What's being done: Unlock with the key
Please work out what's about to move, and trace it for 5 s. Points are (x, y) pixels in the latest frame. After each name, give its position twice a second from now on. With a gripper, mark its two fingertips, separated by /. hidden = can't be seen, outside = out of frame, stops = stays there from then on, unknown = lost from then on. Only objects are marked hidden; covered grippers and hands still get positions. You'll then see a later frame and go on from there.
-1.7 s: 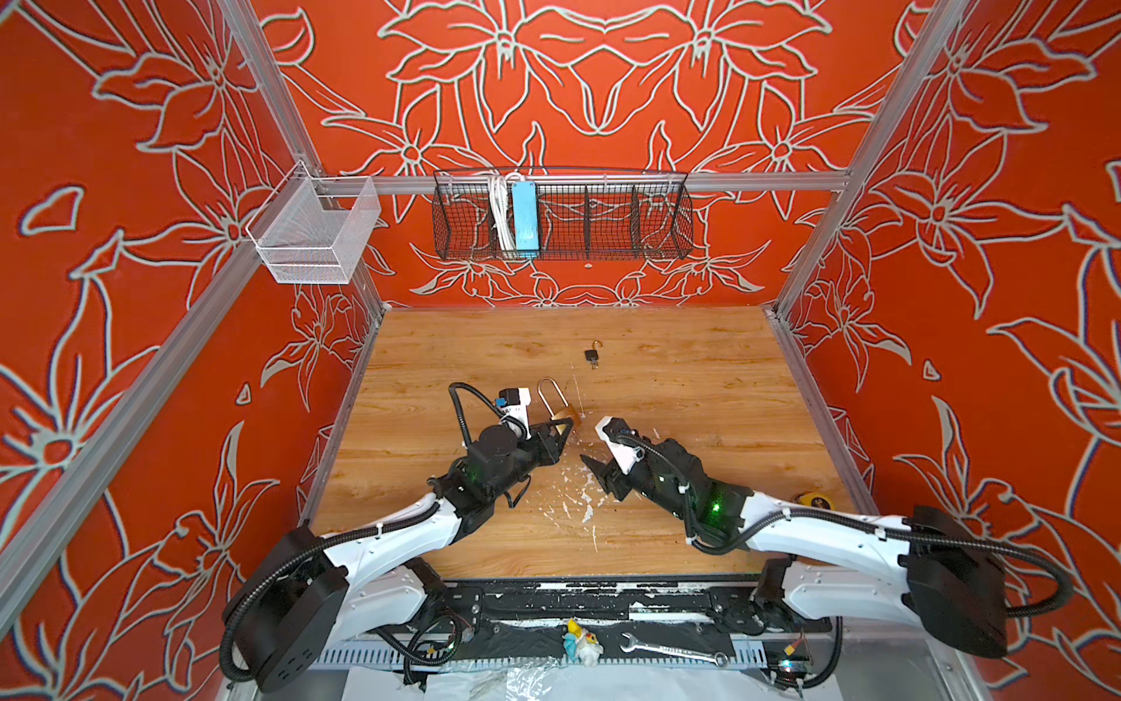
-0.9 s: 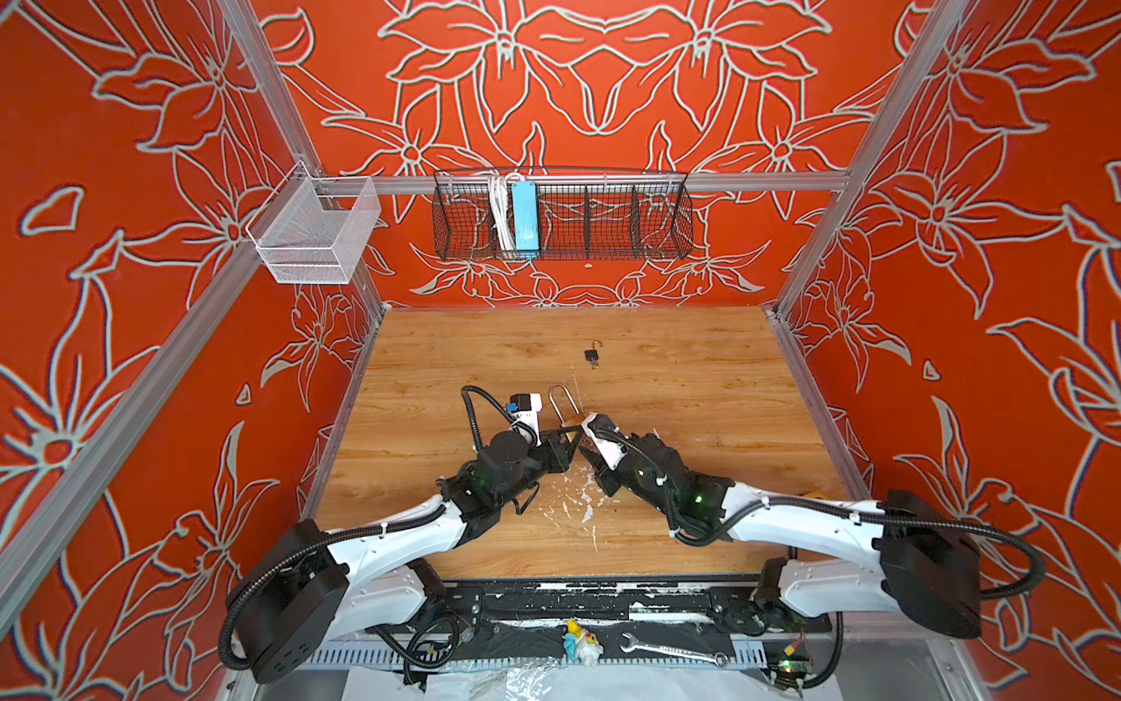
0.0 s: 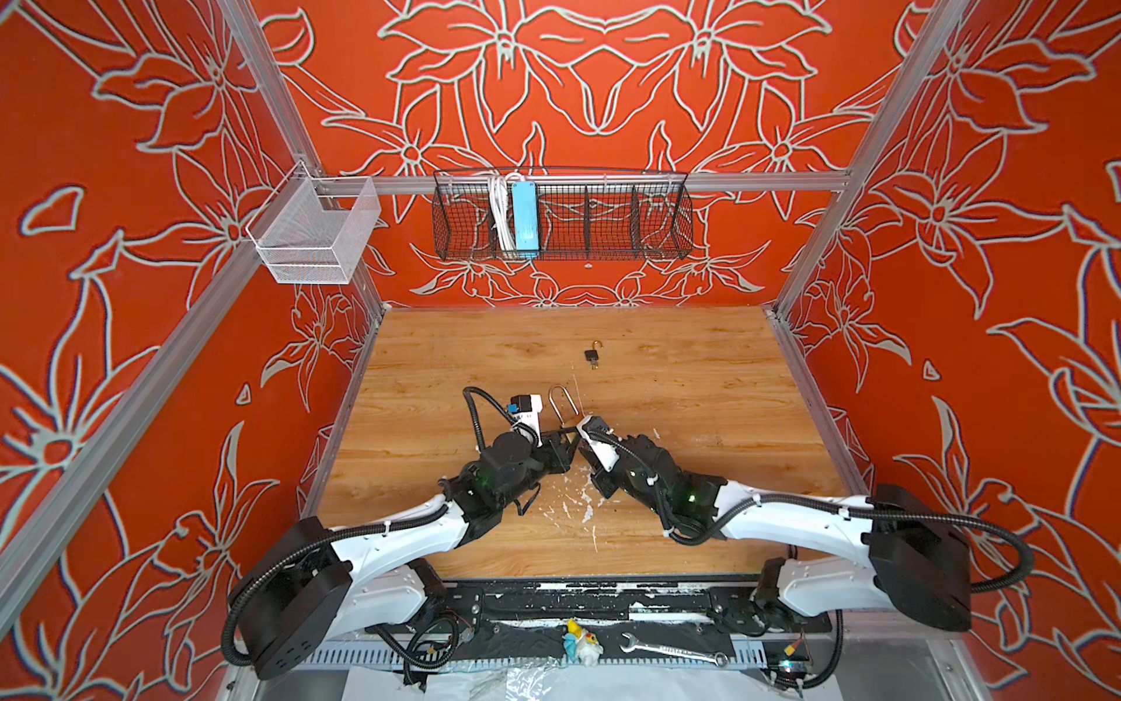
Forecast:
brass padlock with key: (567, 414) (567, 414) (566, 414) (567, 414) (569, 415) (562, 412) (562, 414) (565, 417) (564, 414) (582, 408) (599, 404)
robot's left gripper: (576, 430)/(580, 429) (575, 430)/(580, 429) (575, 428)/(580, 428) (575, 429)/(579, 430) (579, 432)/(582, 434) (572, 428)/(576, 429) (569, 431)/(572, 433) (572, 435)/(575, 438) (570, 433)/(573, 436) (587, 424)/(589, 427) (606, 423)/(608, 427)
robot's right gripper: (580, 449)/(588, 441) (581, 448)/(586, 443) (580, 448)/(586, 442) (579, 447)/(584, 442) (584, 449)/(589, 444) (575, 458)/(593, 439) (590, 440)/(600, 427) (580, 455)/(582, 449) (581, 453)/(582, 452) (593, 446)/(594, 445) (610, 442)/(611, 441)

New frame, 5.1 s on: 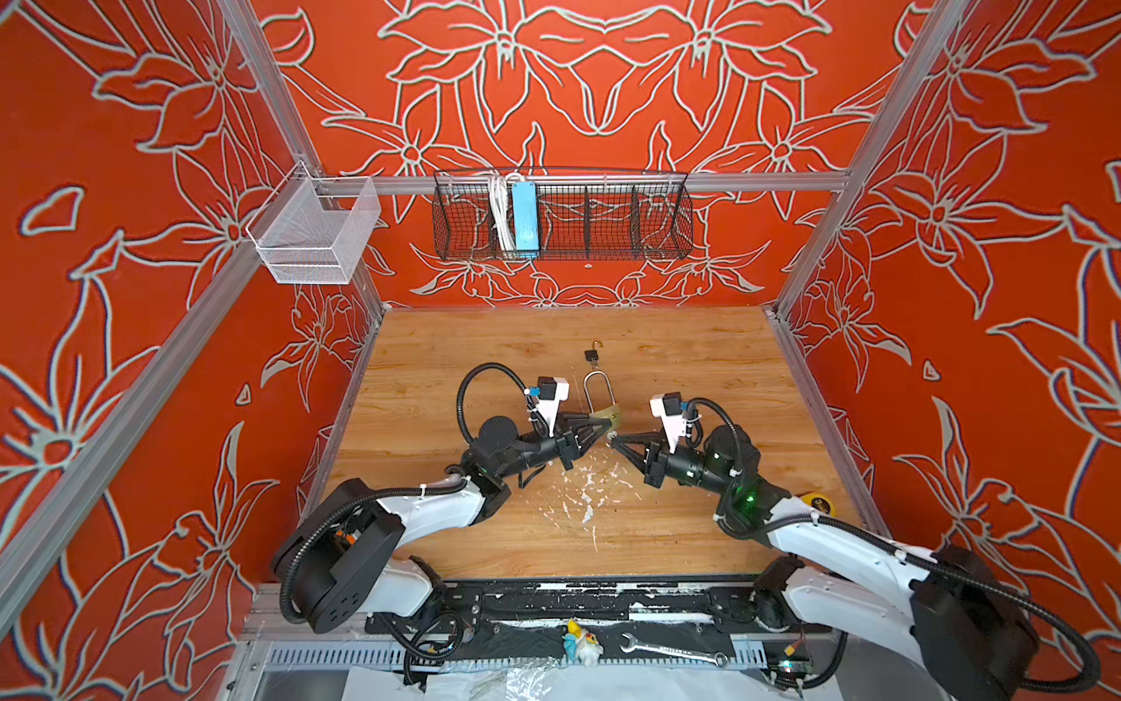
brass padlock with key: (603, 403) (615, 398) (615, 400) (628, 398) (639, 399) (626, 411) (583, 422) (591, 430) (596, 433) (594, 430) (580, 417)
robot's left gripper: (608, 422)/(611, 425) (621, 416)/(624, 420) (620, 416)/(623, 421) (625, 412)/(628, 417) (640, 415)/(642, 420) (627, 427)/(630, 431) (591, 431)/(595, 431) (597, 444)/(600, 446) (605, 451)/(609, 454) (598, 443)/(602, 446) (581, 433)/(586, 434)
robot's right gripper: (612, 440)/(613, 439) (628, 429)/(628, 429) (626, 429)/(627, 428) (628, 426)/(629, 426) (643, 425)/(644, 425) (645, 427)/(655, 423) (611, 439)/(625, 422) (606, 434)/(629, 416) (594, 410)/(618, 396) (604, 404)/(629, 394) (618, 417)/(650, 401)

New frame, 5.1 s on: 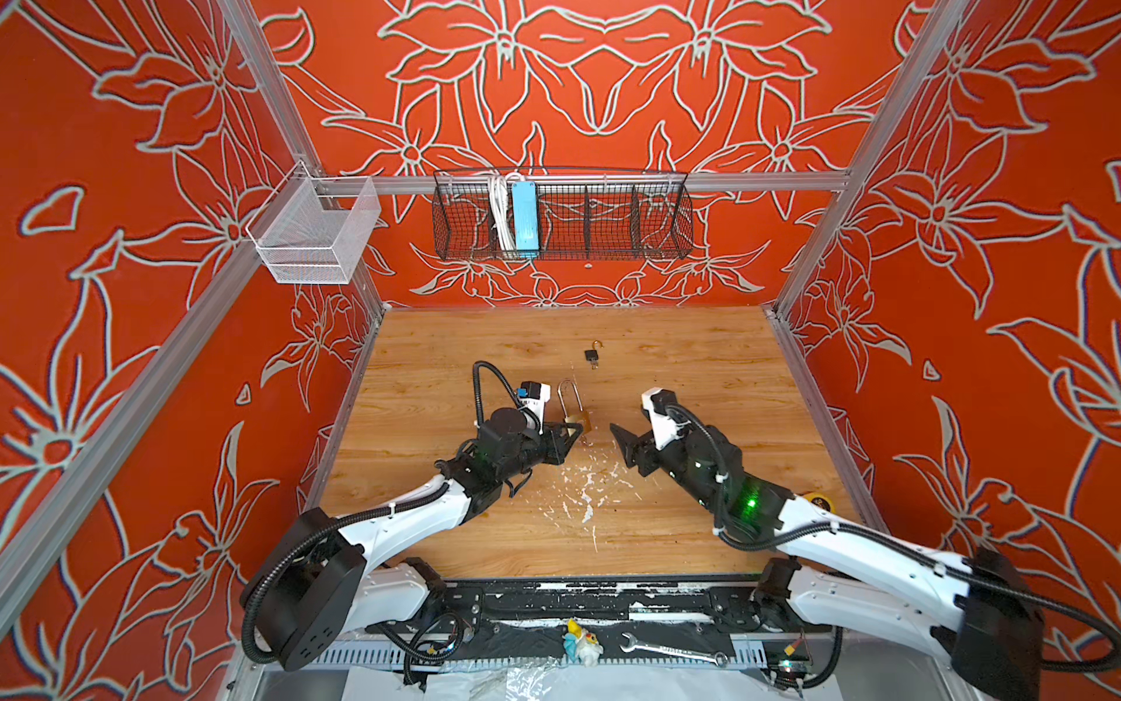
brass padlock with key: (573, 410) (569, 411) (565, 412) (561, 410) (558, 407) (567, 413) (589, 431) (592, 433) stops
robot's left gripper: (576, 428)/(581, 428) (572, 428)/(576, 427) (571, 428)/(576, 427) (569, 428)/(574, 426) (567, 425)/(571, 424) (560, 418)/(565, 419) (584, 449)/(587, 453) (588, 451)/(591, 455) (611, 461)/(614, 465) (599, 452)/(604, 456) (586, 444)/(590, 448)
robot's right gripper: (612, 425)/(640, 409) (578, 446)/(600, 428) (572, 442)/(586, 431) (576, 439)/(582, 434) (575, 437)/(576, 436) (595, 433)/(616, 420) (633, 407)/(649, 403) (615, 420)/(624, 408) (597, 415)/(608, 409) (600, 417)/(615, 411) (643, 410)/(677, 403)

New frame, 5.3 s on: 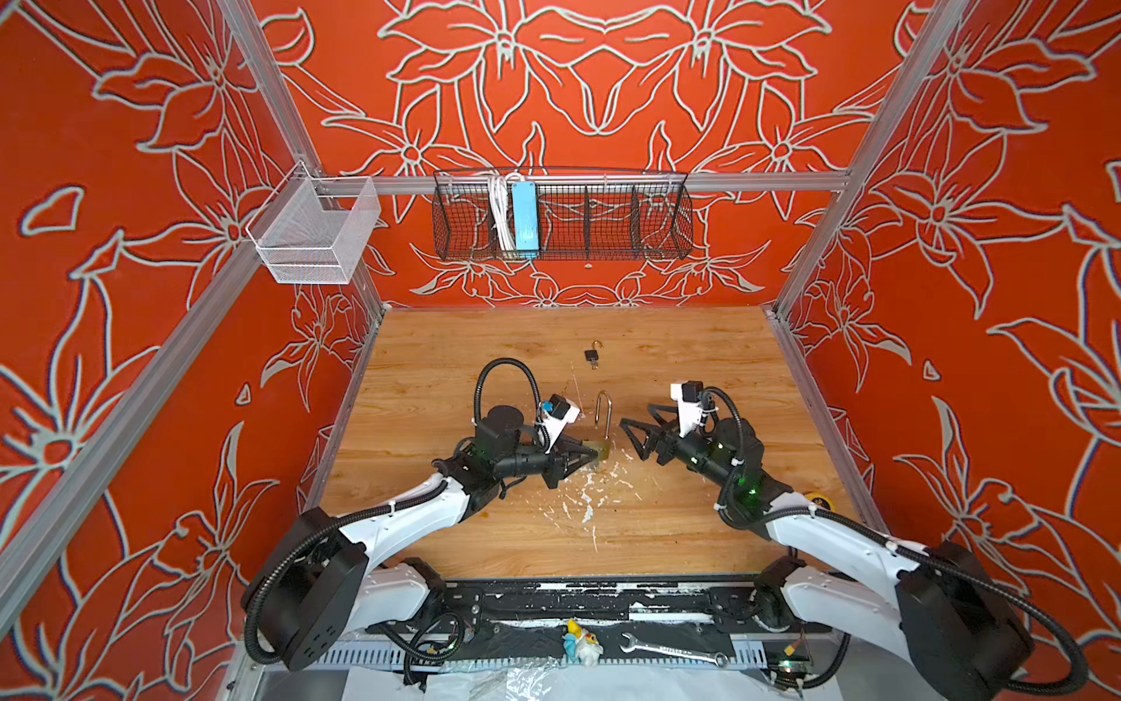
brass padlock with key: (603, 431) (608, 440) (611, 442) (613, 447) (618, 449) (611, 435) (586, 410) (566, 368) (549, 354) (541, 357) (540, 358)
robot's left gripper: (592, 450)/(595, 454) (599, 458)/(601, 462) (601, 459)/(603, 464) (603, 461)/(605, 465) (612, 470)/(613, 474) (601, 452)/(604, 456) (571, 428)/(576, 430) (560, 367)/(565, 367) (545, 365)/(549, 363) (530, 366)/(545, 357) (492, 362)/(524, 352)
robot's right gripper: (622, 421)/(648, 408) (620, 422)/(642, 405) (626, 420)/(649, 403) (616, 428)/(634, 409) (617, 419)/(639, 405) (630, 411)/(660, 406) stops

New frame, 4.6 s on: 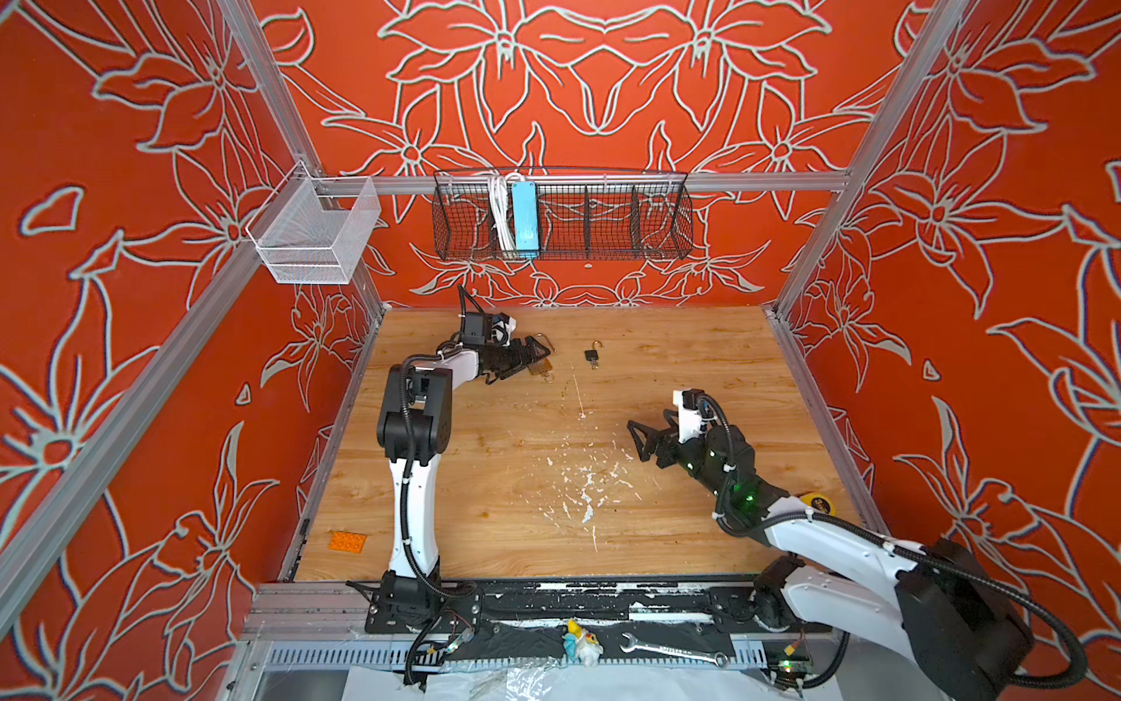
robot's left gripper: (525, 364)/(548, 351) (476, 364)/(511, 355) (402, 450)/(446, 435) (417, 429)/(461, 422) (409, 410)/(456, 405) (406, 437)/(452, 428) (420, 436)/(463, 430) (401, 422)/(448, 413) (396, 436)/(442, 425) (410, 434)/(454, 425) (430, 413)/(470, 409)
robot's right gripper: (630, 423)/(664, 413) (638, 416)/(674, 409) (705, 403)/(756, 407) (739, 418)/(790, 427) (713, 424)/(757, 426) (709, 415)/(751, 415) stops

